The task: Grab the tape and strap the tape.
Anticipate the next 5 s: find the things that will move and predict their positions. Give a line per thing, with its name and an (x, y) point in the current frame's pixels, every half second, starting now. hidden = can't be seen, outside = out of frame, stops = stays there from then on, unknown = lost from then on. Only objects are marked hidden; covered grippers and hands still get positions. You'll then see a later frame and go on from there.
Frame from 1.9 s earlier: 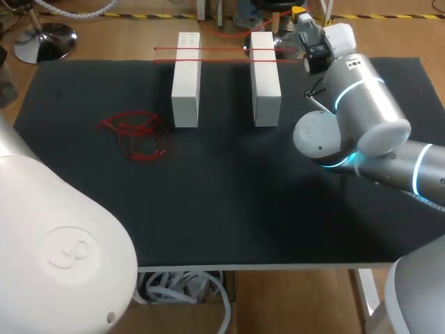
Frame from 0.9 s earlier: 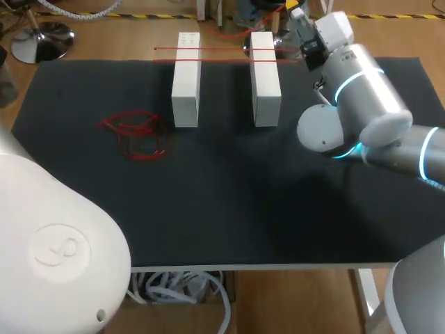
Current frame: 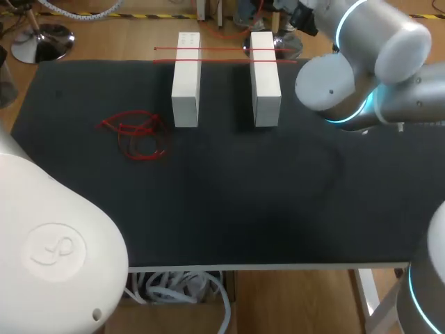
red zip tie: (231, 22) (229, 22) (228, 22) (227, 20) (225, 18) (224, 15) hidden hidden hidden hidden hidden

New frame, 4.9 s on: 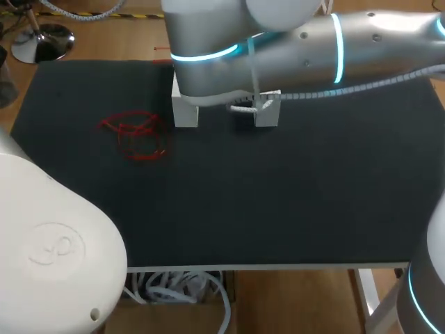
red zip tie: hidden (245, 8) (244, 8) (242, 8) (241, 8) (236, 7) (235, 7) (232, 7) (231, 7) stops

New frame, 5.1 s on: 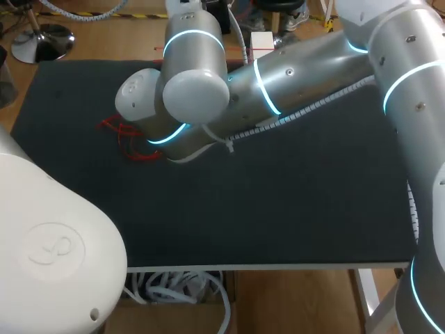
red zip tie: (228, 8) (228, 8) (227, 8) (224, 9) (222, 10) (220, 11) (217, 11) stops

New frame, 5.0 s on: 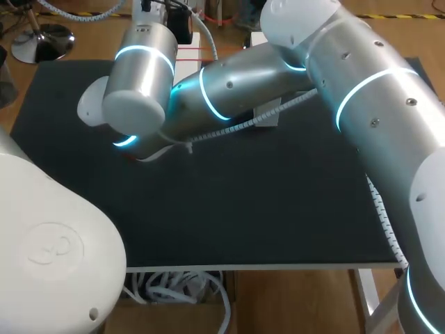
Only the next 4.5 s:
robot's left gripper: outside outside outside outside outside outside outside outside (148, 10) (127, 37)

